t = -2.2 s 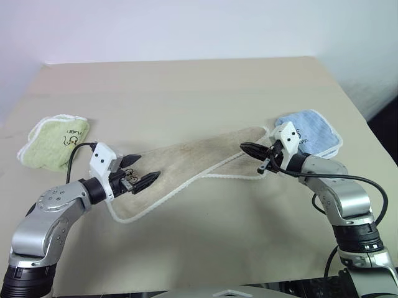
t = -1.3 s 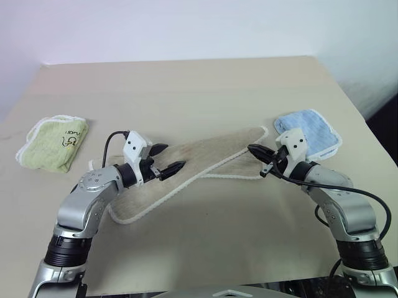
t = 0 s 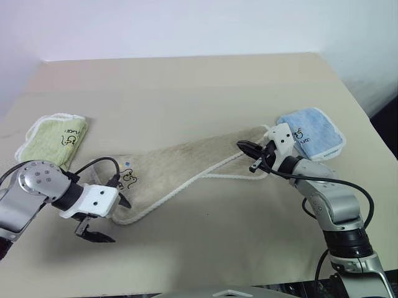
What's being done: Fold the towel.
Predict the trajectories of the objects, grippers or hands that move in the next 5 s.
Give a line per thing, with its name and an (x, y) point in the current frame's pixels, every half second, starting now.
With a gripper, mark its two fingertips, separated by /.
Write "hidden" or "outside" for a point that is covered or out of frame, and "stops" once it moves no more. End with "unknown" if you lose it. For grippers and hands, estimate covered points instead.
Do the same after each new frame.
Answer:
beige towel: (175, 168) (179, 166) (183, 163) (183, 164) (182, 164) (182, 164) (184, 149) (187, 109) (182, 120) (177, 132) (176, 135)
left gripper: (131, 208)/(116, 241) (130, 201)/(123, 216) (132, 190)/(132, 194) (135, 191)/(135, 195) (137, 193)/(137, 196) (138, 193)/(138, 197) (129, 146)/(130, 149) (103, 62)/(104, 65) (99, 90)/(101, 93) (95, 119)/(97, 121) (93, 127)/(102, 134)
right gripper: (237, 142)/(236, 145) (244, 140)/(244, 142) (262, 135)/(262, 137) (259, 129)/(259, 139) (258, 123)/(258, 138) (257, 123)/(258, 133) (264, 113)/(265, 116) (284, 74)/(285, 78) (273, 92)/(274, 95) (262, 110)/(263, 113) (257, 110)/(256, 119)

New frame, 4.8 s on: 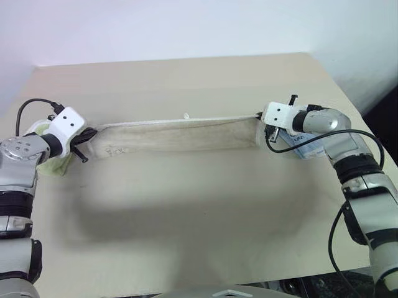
beige towel: (175, 136) (178, 133) (178, 133) (178, 133) (173, 135) (175, 133) (201, 129) (182, 135) (178, 136) stops
left gripper: (96, 129)/(98, 132) (88, 125)/(108, 137) (81, 109)/(104, 125) (133, 124)/(148, 144) (154, 144)/(165, 166) (155, 145)/(167, 166) (155, 146)/(166, 168) (156, 146)/(169, 168) (153, 146)/(167, 166) (137, 142)/(155, 147) (134, 152)/(147, 141)
right gripper: (256, 114)/(256, 117) (259, 102)/(256, 121) (281, 112)/(266, 128) (243, 135)/(254, 148) (239, 126)/(246, 145) (250, 128)/(251, 131) (277, 100)/(278, 103) (207, 129)/(206, 131) (200, 112)/(186, 121) (209, 123)/(205, 126) (209, 119)/(209, 122)

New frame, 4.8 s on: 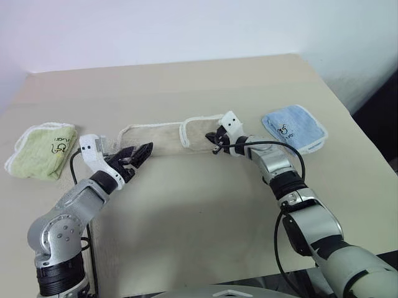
beige towel: (178, 136) (180, 136) (169, 133) (157, 131) (158, 130) (163, 131) (163, 132) (163, 133) (162, 133) (160, 132) (158, 132)
left gripper: (134, 147)/(152, 143) (133, 158)/(140, 139) (121, 142)/(125, 129) (109, 126)/(110, 118) (138, 120)/(139, 118) (170, 121)/(179, 126) (167, 123)/(186, 132) (164, 131)/(172, 136) (159, 134)/(161, 137) (142, 124)/(143, 126) (137, 122)/(137, 125)
right gripper: (206, 134)/(205, 136) (215, 97)/(214, 100) (222, 111)/(221, 114) (229, 125)/(228, 128) (233, 132)/(232, 134) (233, 132)/(232, 134) (231, 132)/(231, 134) (229, 133)/(228, 135) (221, 132)/(221, 134) (193, 124)/(194, 126) (177, 124)/(179, 126)

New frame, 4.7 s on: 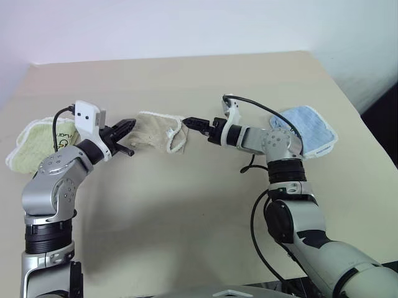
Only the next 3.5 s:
beige towel: (159, 132) (157, 132) (155, 132) (173, 120) (300, 108) (307, 116) stops
left gripper: (135, 119)/(136, 122) (138, 124)/(139, 127) (141, 129)/(142, 132) (144, 130)/(145, 132) (157, 132)/(157, 133) (170, 133)/(170, 135) (171, 133)/(172, 135) (162, 136)/(162, 138)
right gripper: (182, 120)/(183, 123) (174, 126)/(176, 129) (165, 131)/(169, 135) (189, 117)/(192, 120) (317, 109)/(319, 112) (322, 125)/(325, 132) (343, 106)/(349, 131) (244, 111)/(223, 126)

